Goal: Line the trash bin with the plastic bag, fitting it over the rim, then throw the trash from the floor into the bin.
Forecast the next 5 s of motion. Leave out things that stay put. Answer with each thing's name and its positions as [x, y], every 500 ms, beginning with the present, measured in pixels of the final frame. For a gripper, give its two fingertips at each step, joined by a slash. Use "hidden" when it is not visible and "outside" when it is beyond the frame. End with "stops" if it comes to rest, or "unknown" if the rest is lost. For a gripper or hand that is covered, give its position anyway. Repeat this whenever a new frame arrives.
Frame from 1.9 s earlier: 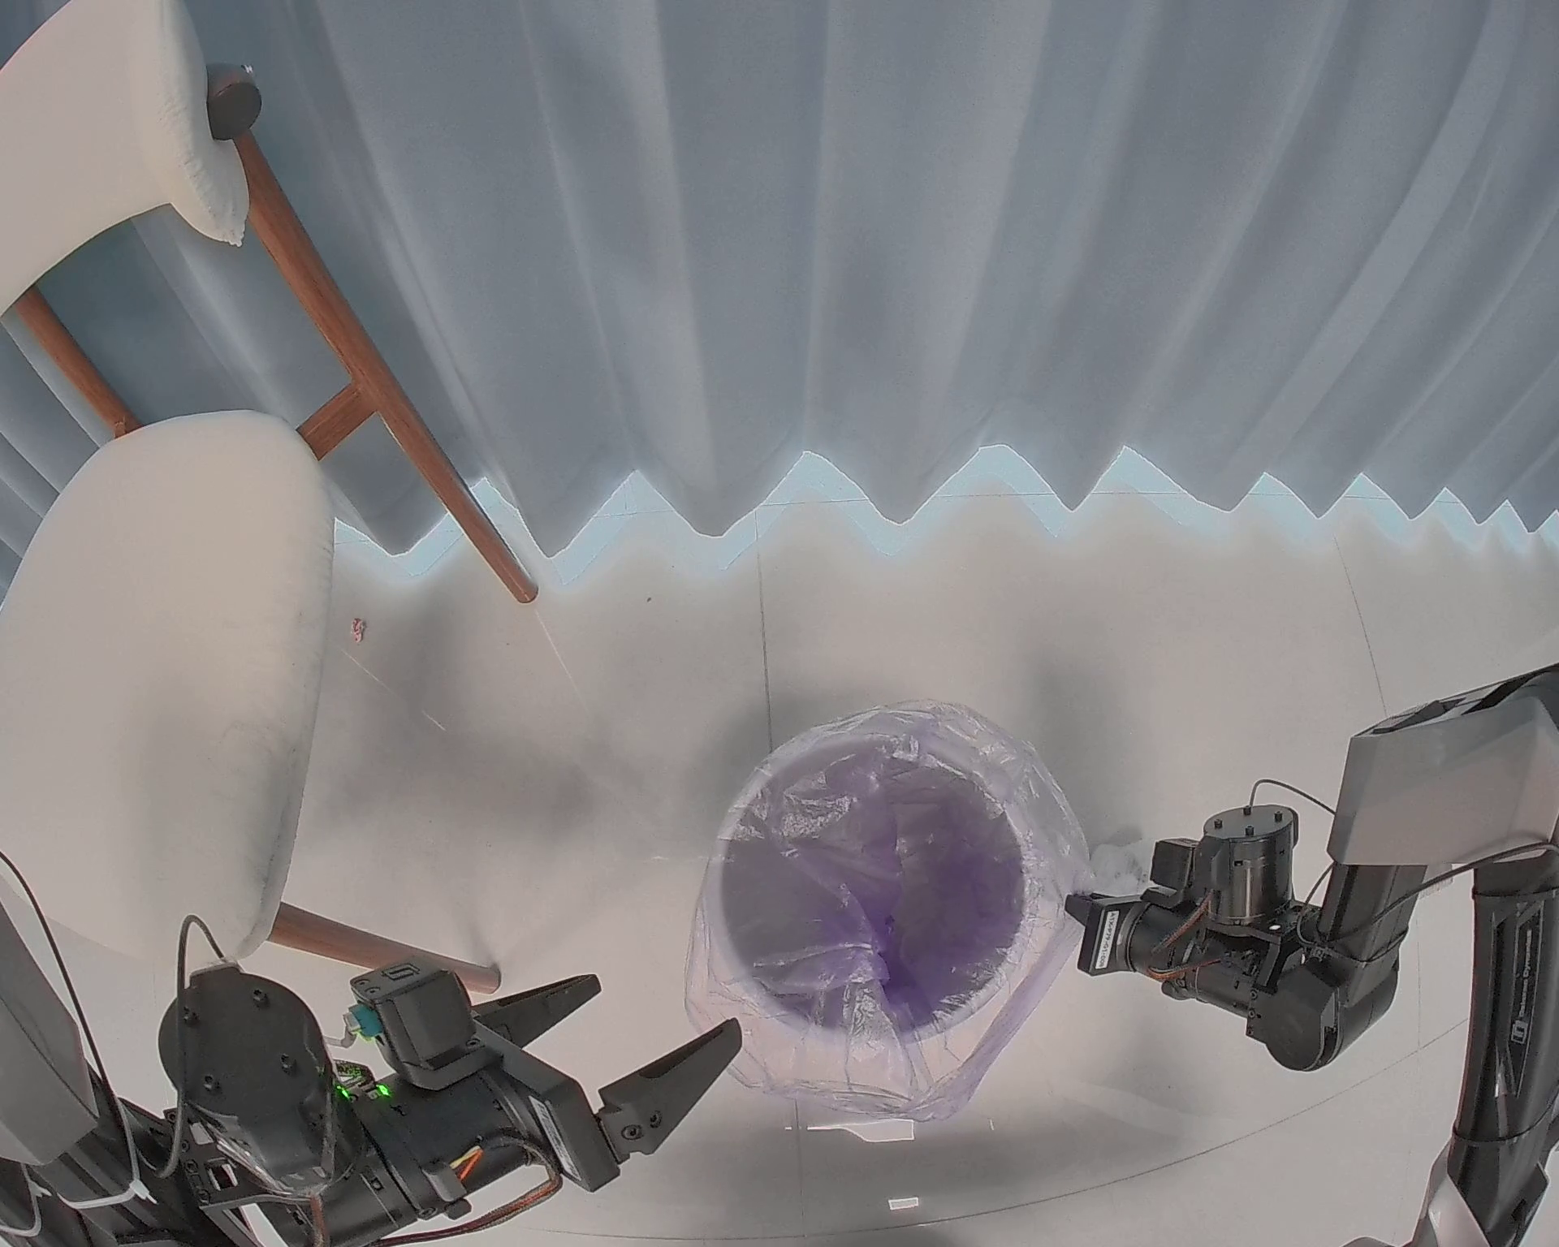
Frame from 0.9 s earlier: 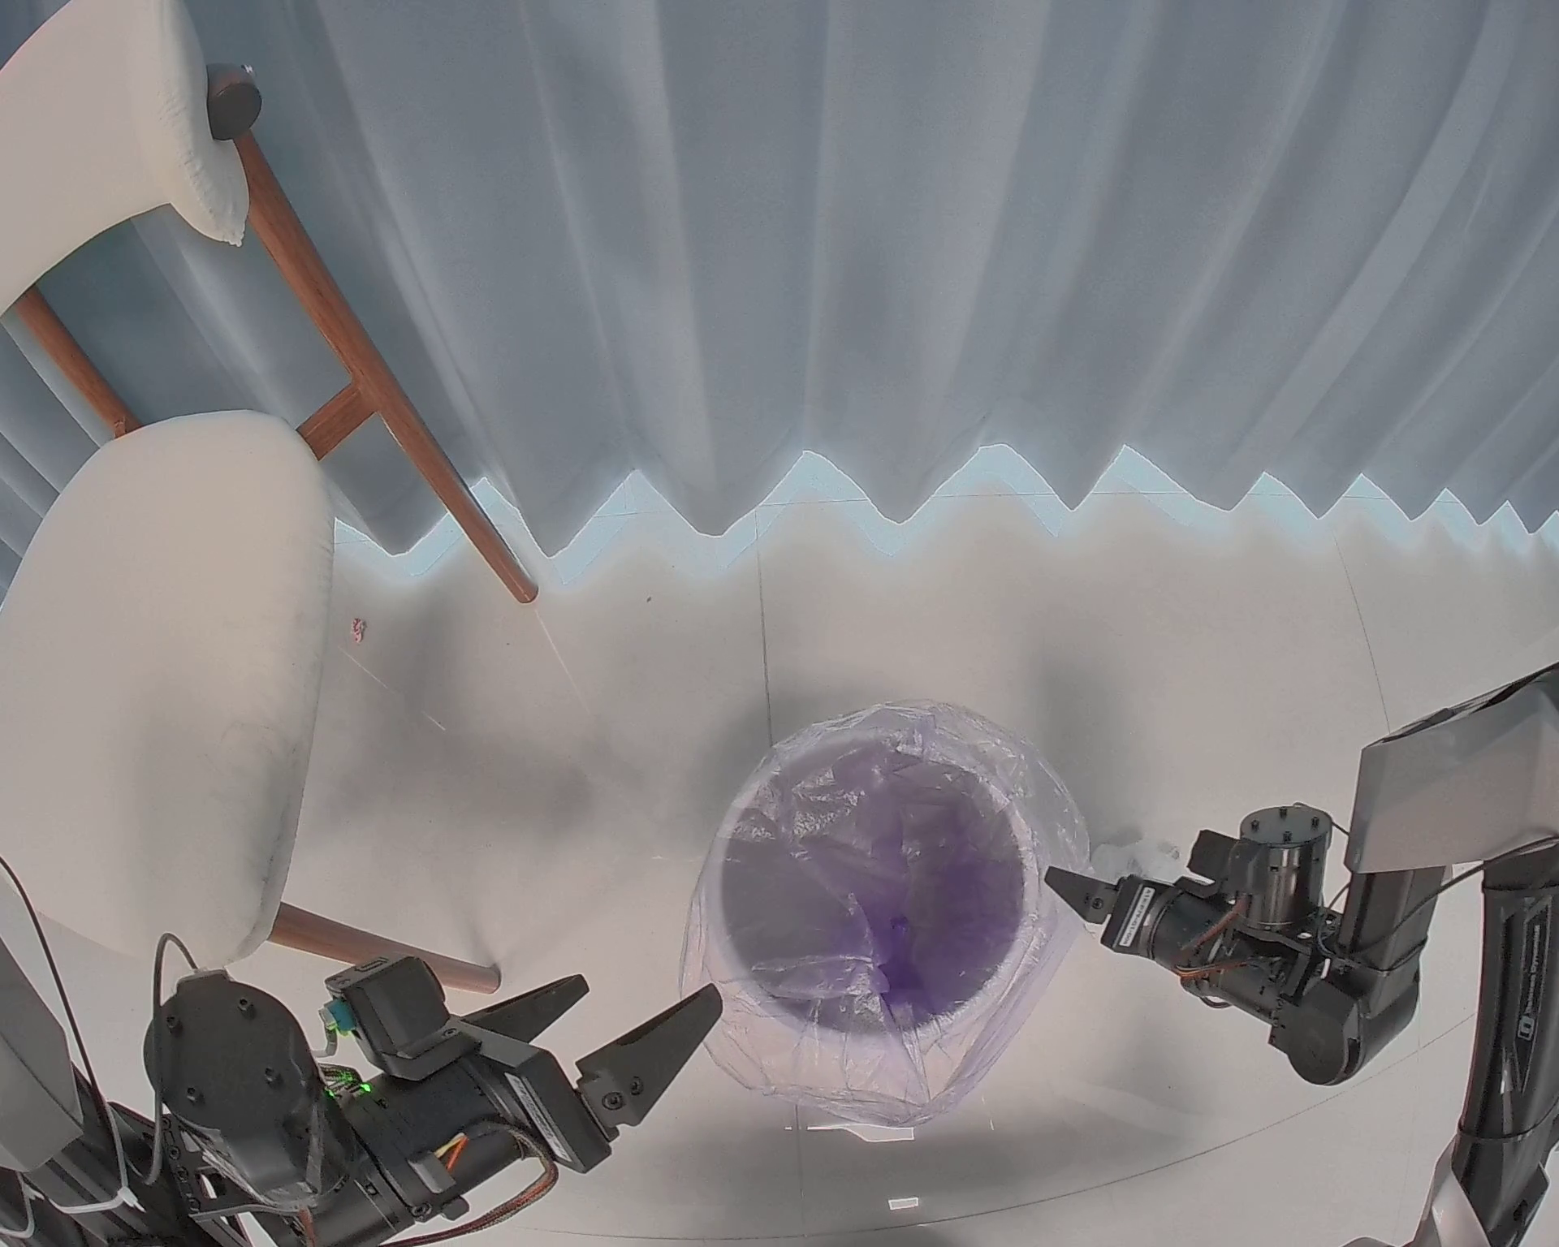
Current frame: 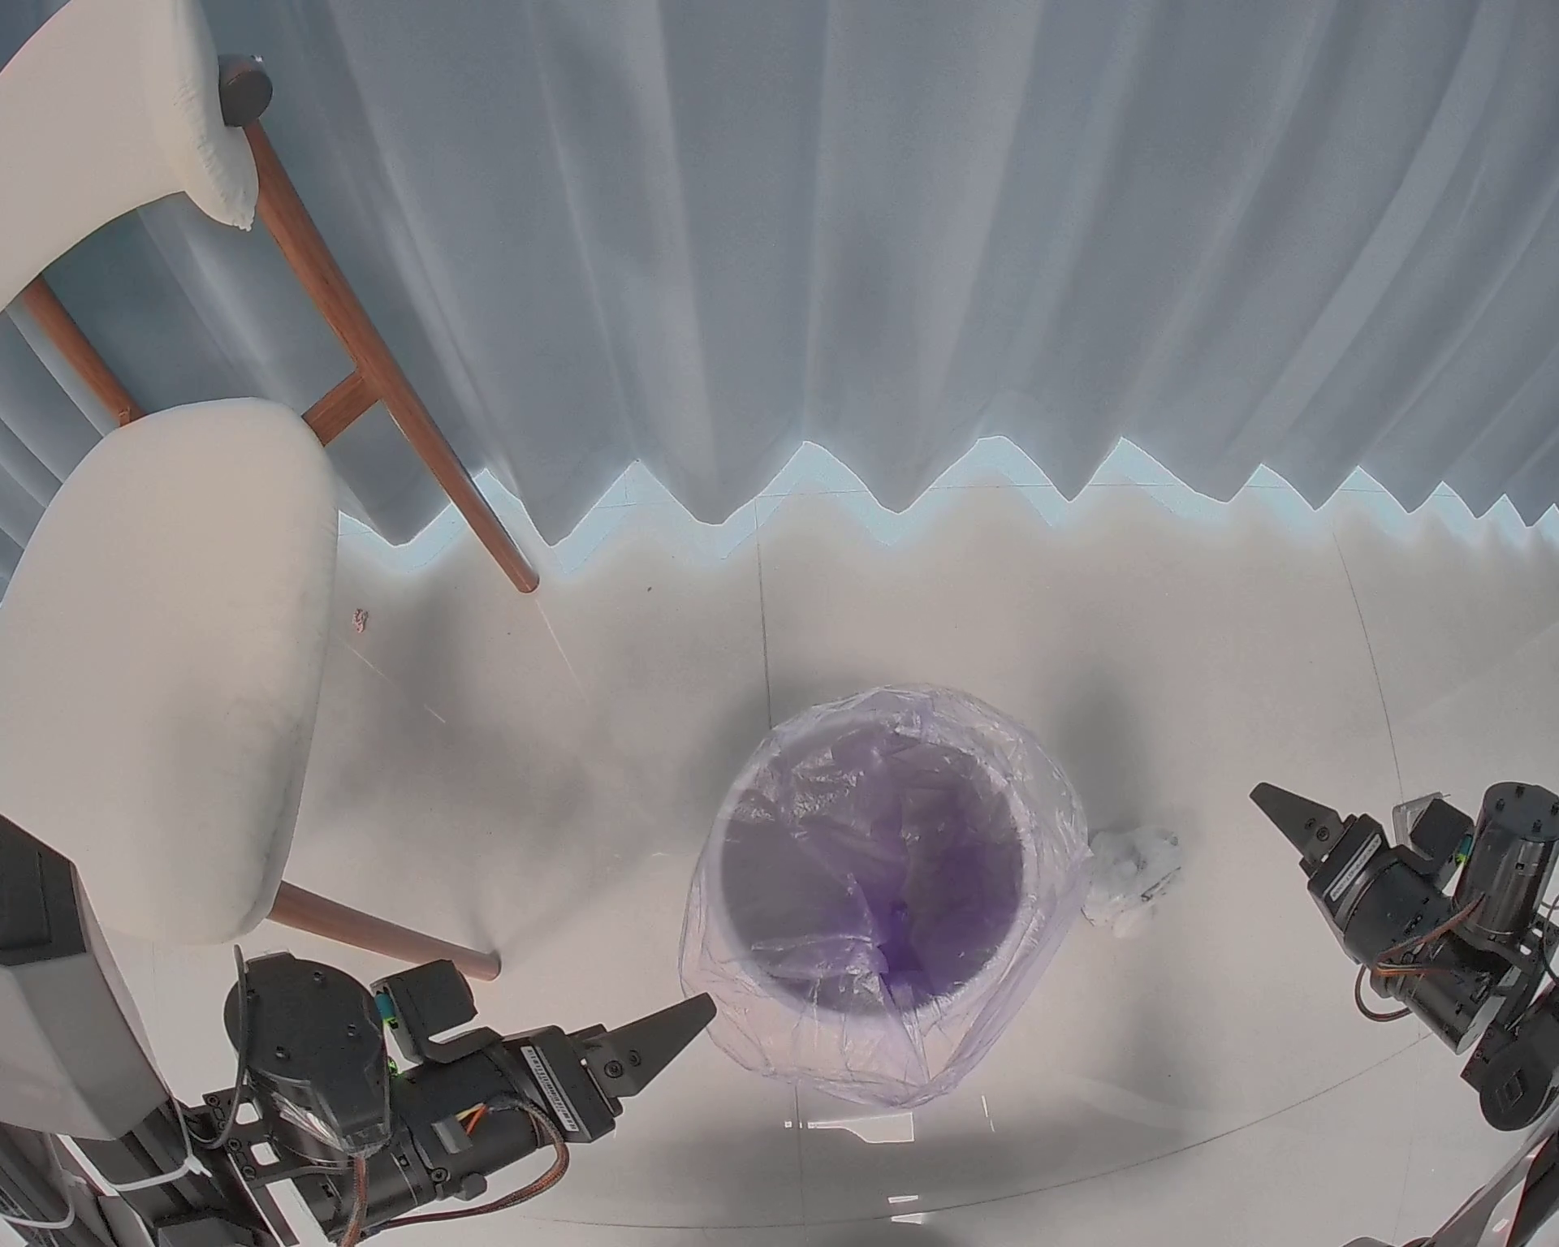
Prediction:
white trash bin: [870, 882] [867, 823] [865, 777] [865, 777] [865, 777] [814, 806] [841, 787] [868, 768] [889, 753] stops
purple plastic bag: [877, 891] [876, 835] [874, 789] [874, 789] [874, 789] [833, 816] [858, 797] [884, 778] [904, 762] stops
robot's left gripper: [602, 1029]/[703, 1005] [608, 1050]/[709, 1020] [675, 940]/[758, 885] [645, 922]/[716, 860] [653, 903]/[720, 841] [686, 865]/[700, 852] [692, 847]/[702, 839] [680, 861]/[744, 811] [669, 859]/[740, 802] [723, 867]/[766, 835] [723, 862]/[727, 860]

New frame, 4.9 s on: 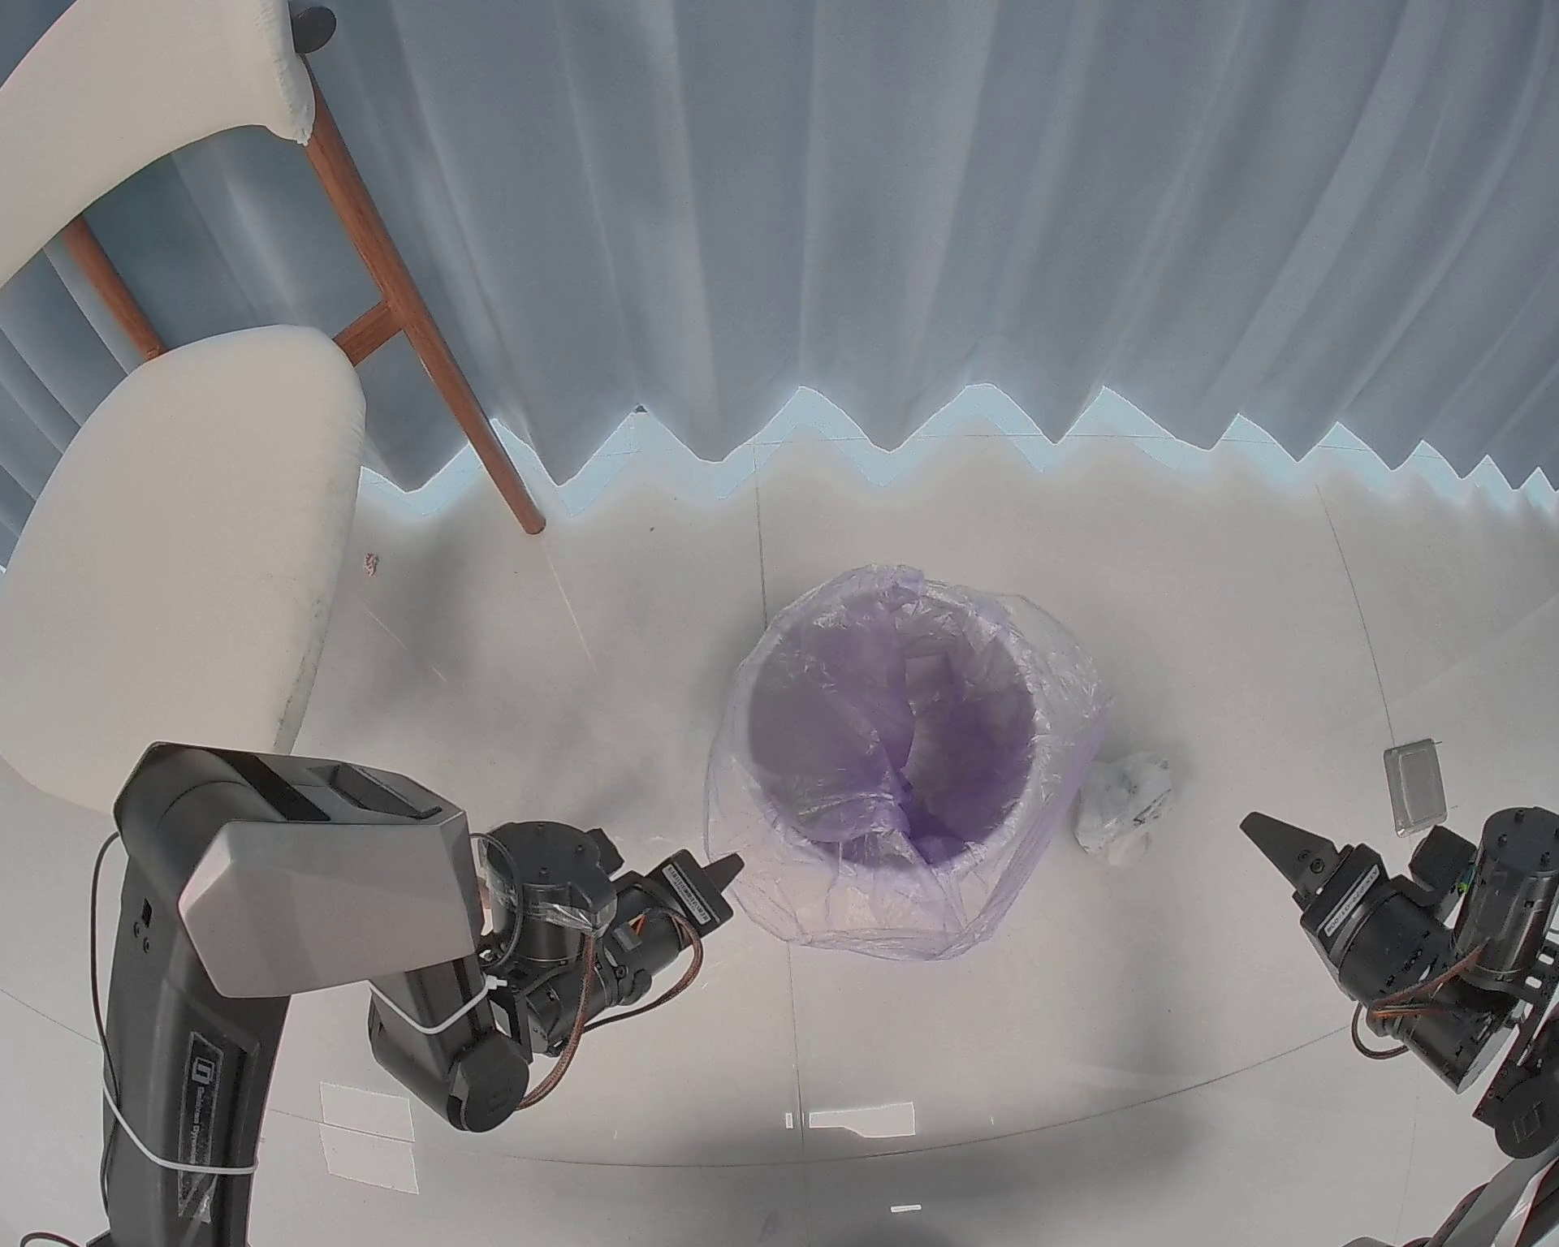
robot's left gripper: [734, 859]/[737, 857] [708, 875]/[712, 873] [694, 859]/[699, 857] [694, 831]/[698, 830] [604, 881]/[693, 836] [518, 864]/[590, 792] [481, 877]/[544, 802] [473, 873]/[536, 798] [464, 887]/[530, 816] [459, 894]/[526, 823] [452, 899]/[519, 828]
robot's right gripper: [1245, 832]/[1294, 903] [1241, 842]/[1292, 912] [1237, 857]/[1290, 925] [1189, 839]/[1249, 904] [1089, 786]/[1163, 844] [1094, 726]/[1165, 787] [1087, 703]/[1162, 756] [1071, 714]/[1148, 765] [1057, 775]/[1134, 820] [1022, 849]/[1106, 884] [1038, 856]/[1074, 871]

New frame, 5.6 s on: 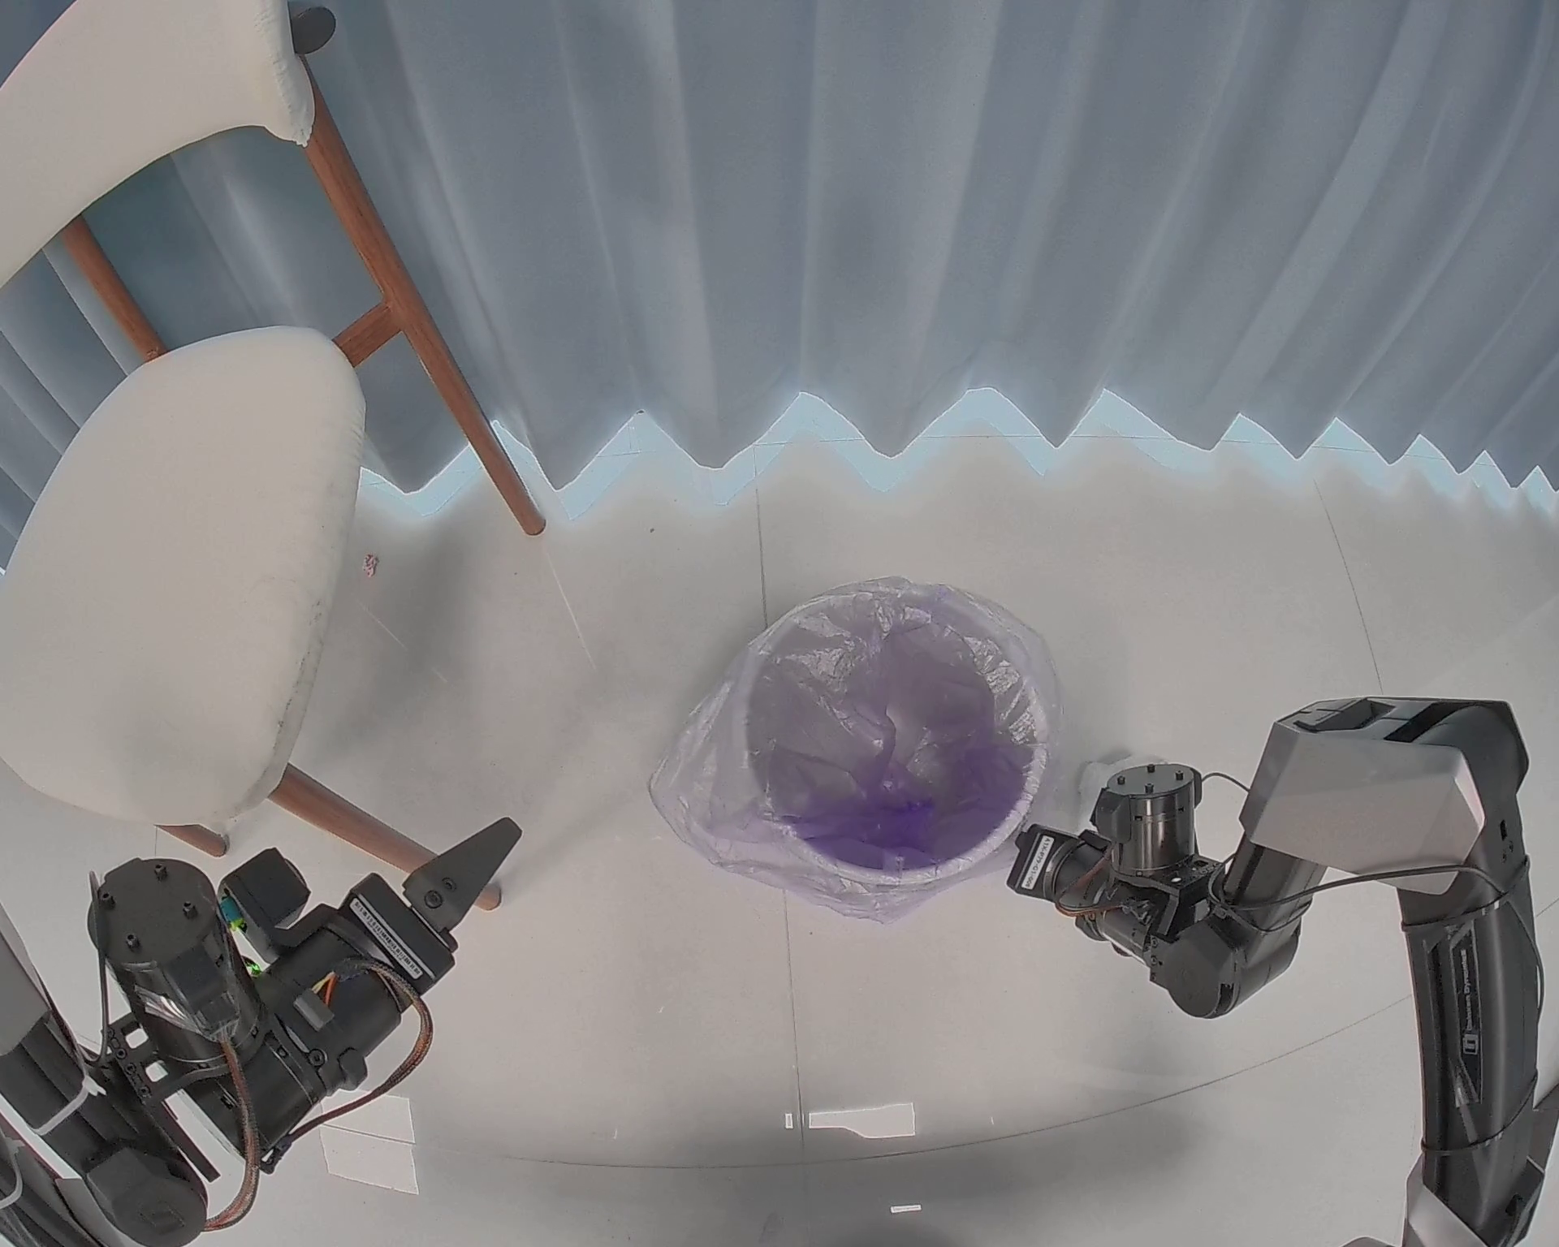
robot's left gripper: [442, 899]/[508, 828] [432, 893]/[496, 820] [435, 895]/[499, 821] [516, 993]/[595, 929] [668, 982]/[772, 956] [698, 932]/[804, 933] [731, 892]/[835, 888] [747, 879]/[838, 873] [787, 875]/[793, 875] [782, 903]/[787, 902] [739, 892]/[833, 879]
robot's right gripper: [1021, 844]/[1026, 845] [1026, 857]/[1031, 858] [1012, 841]/[1058, 855] [1048, 856]/[1129, 882] [1117, 820]/[1192, 852] [1125, 801]/[1197, 838] [1118, 804]/[1191, 840] [1119, 808]/[1192, 844] [1118, 814]/[1191, 849] stops

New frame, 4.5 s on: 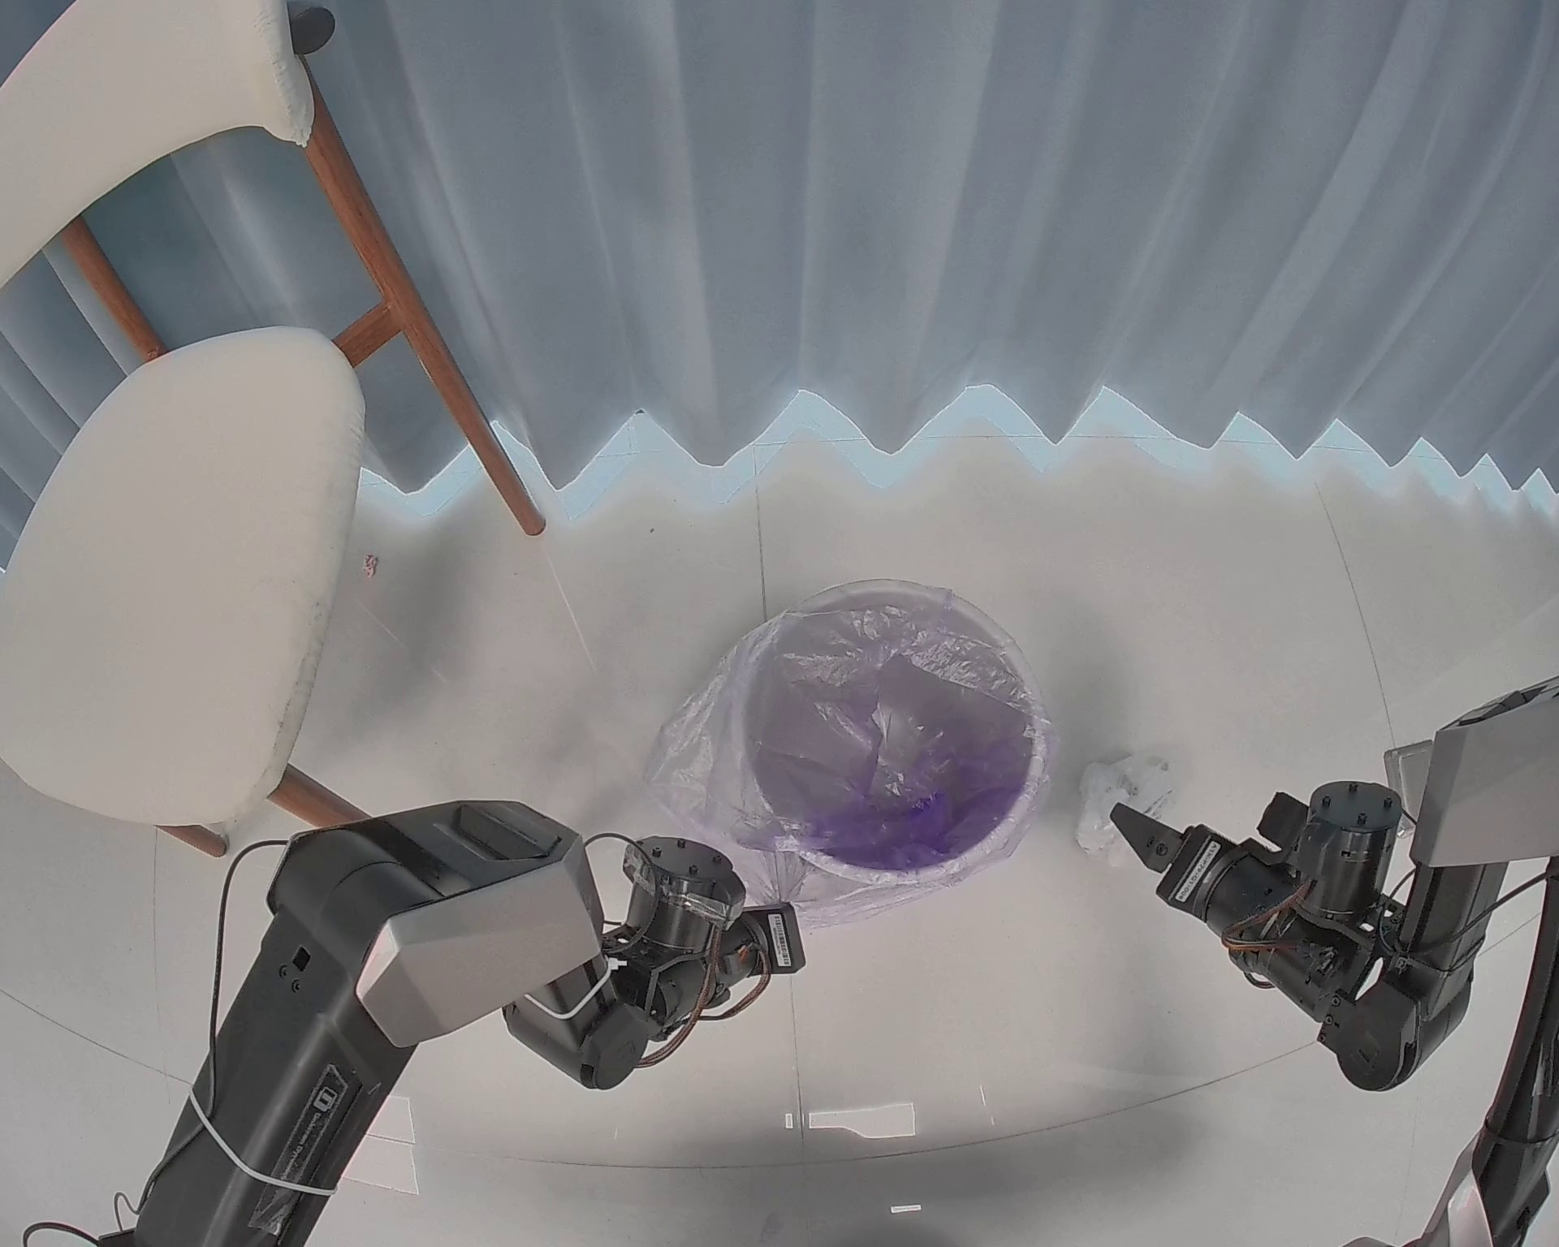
white trash bin: [887, 755] [887, 755] [887, 755] [887, 755] [887, 755] [887, 755] [903, 758] [943, 766] [928, 770] [921, 809] [838, 899]
purple plastic bag: [865, 753] [865, 753] [865, 753] [865, 753] [865, 753] [867, 754] [889, 758] [943, 764] [923, 767] [926, 794] [850, 879]
robot's left gripper: [782, 903]/[787, 902] [739, 892]/[833, 879] [690, 956]/[798, 952] [747, 1000]/[856, 956] [857, 924]/[960, 824] [887, 918]/[963, 805] [877, 917]/[947, 808] [883, 876]/[892, 862] [818, 830]/[831, 821] [771, 804]/[786, 803] [731, 798]/[742, 806]
robot's right gripper: [1116, 822]/[1190, 857] [1118, 826]/[1192, 860] [1140, 841]/[1214, 875] [1170, 860]/[1241, 897] [1184, 843]/[1250, 889] [1187, 840]/[1251, 890] [1186, 842]/[1250, 891] [1189, 841]/[1253, 892] [1182, 846]/[1247, 896] stops

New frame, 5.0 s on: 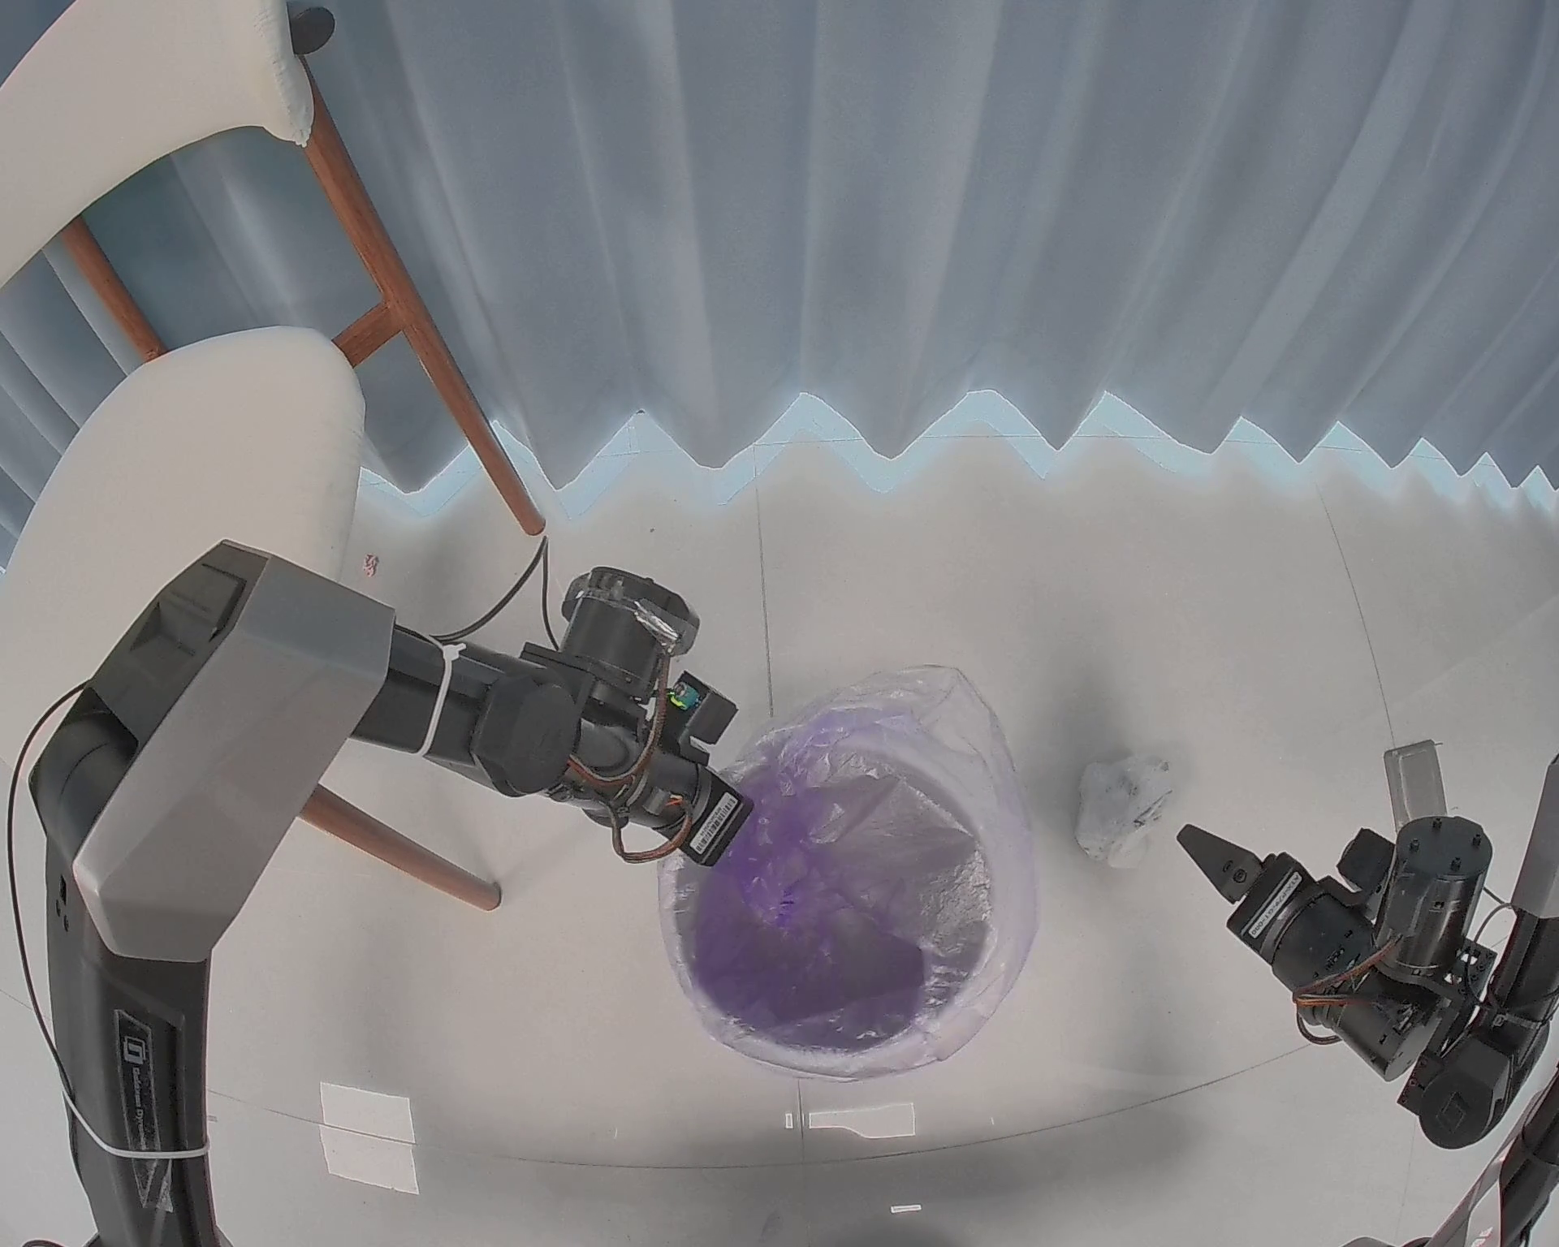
white trash bin: [838, 899] [789, 923] [789, 926] [789, 926] [789, 926] [788, 902] [786, 852] [784, 823] stops
purple plastic bag: [850, 879] [801, 908] [801, 921] [801, 921] [801, 921] [799, 898] [796, 852] [794, 826] stops
robot's left gripper: [731, 798]/[742, 806] [706, 772]/[752, 801] [636, 770]/[738, 838] [446, 776]/[572, 801] [264, 927]/[315, 922] [243, 1106]/[296, 1143] [234, 1170]/[292, 1237] [218, 1159]/[287, 1242] [220, 1159]/outside stops
robot's right gripper: [1183, 846]/[1244, 900] [1185, 846]/[1247, 901] [1186, 848]/[1248, 904] [1189, 866]/[1248, 932] [1149, 871]/[1206, 930] [1125, 906]/[1182, 938] [1104, 917]/[1165, 944] [1055, 892]/[1119, 918] [998, 792]/[1060, 817] [970, 768]/[1016, 793] [988, 783]/[992, 785]

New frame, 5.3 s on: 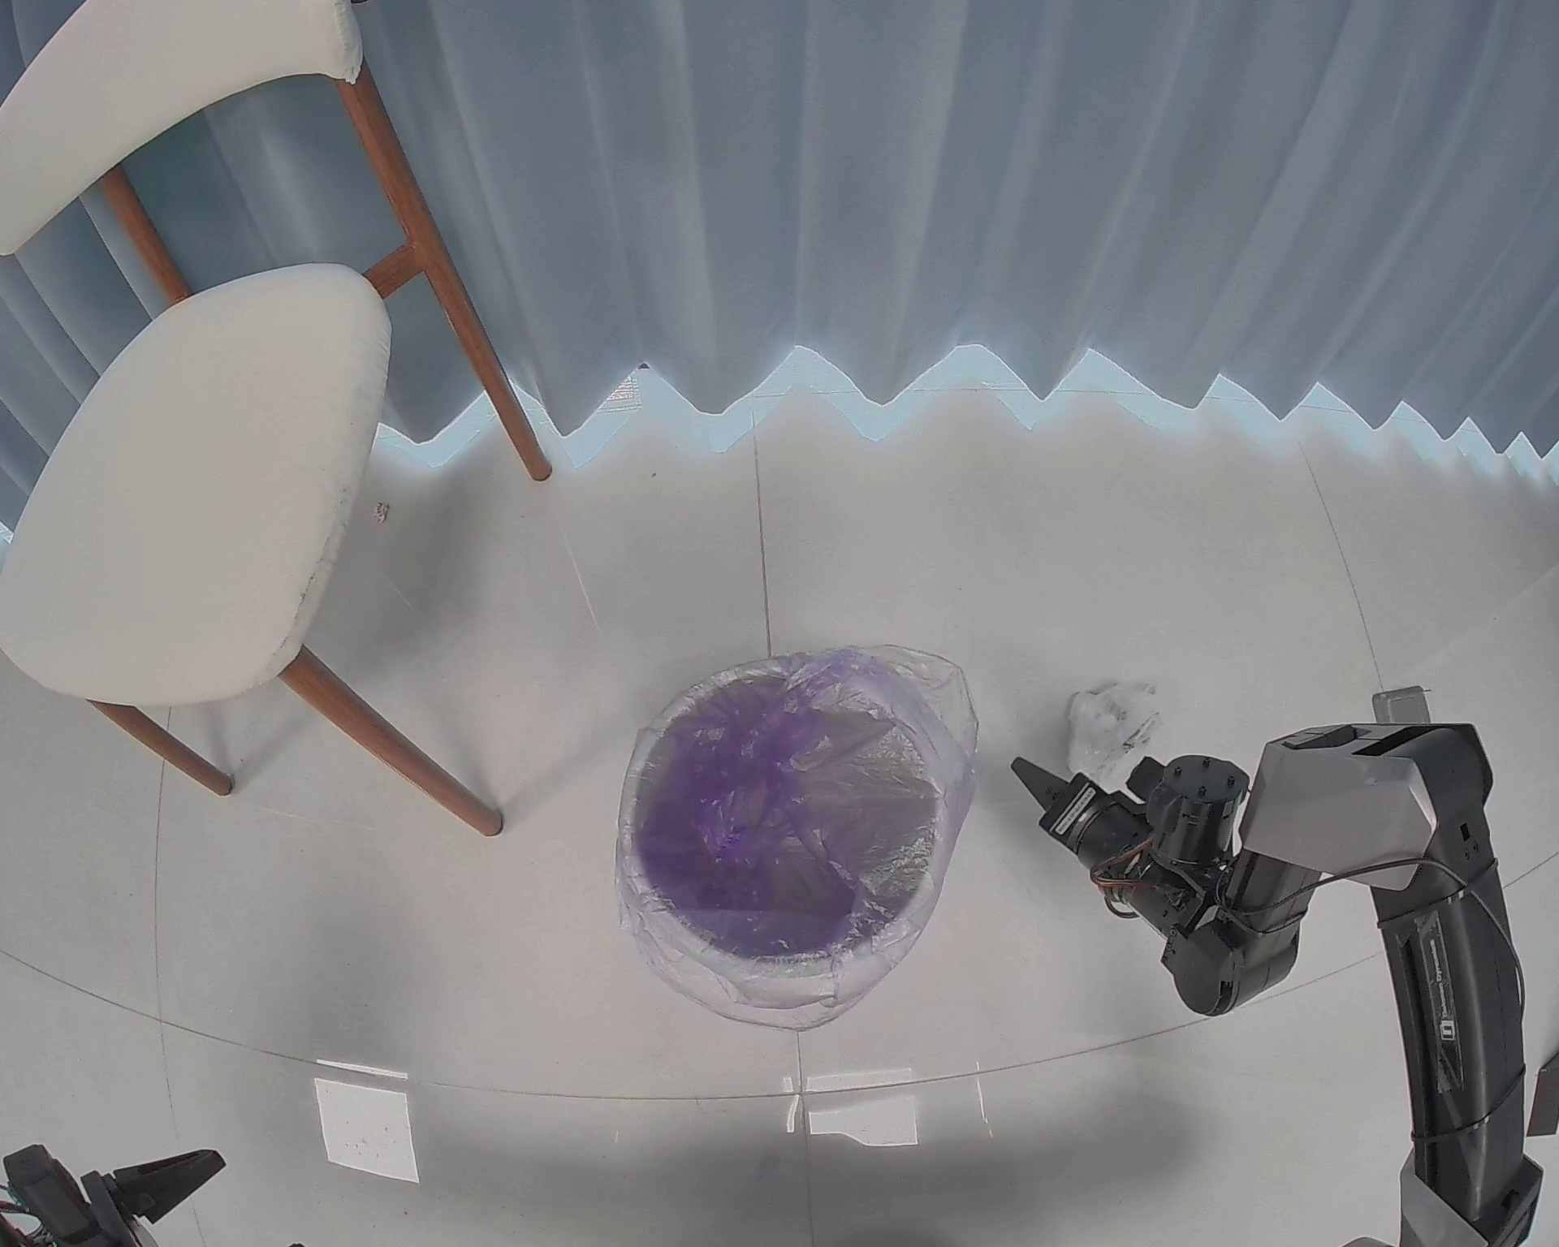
white trash bin: [784, 823] [784, 823] [780, 825] [781, 827] [782, 828] [782, 828] [782, 828] [781, 785] [779, 697] [779, 679] [779, 679]
purple plastic bag: [794, 826] [794, 826] [788, 832] [790, 838] [790, 839] [787, 838] [785, 840] [784, 801] [782, 716] [782, 697] [782, 697]
robot's right gripper: [1016, 770]/[1048, 795] [966, 745]/[1010, 796] [929, 771]/[935, 779] [956, 801]/[959, 803] [968, 829]/[972, 831] [976, 826]/[980, 827] [941, 807]/[1021, 834] [979, 841]/[1063, 872] [933, 878]/[1025, 856] [835, 874]/[926, 835] [814, 845]/[905, 818]

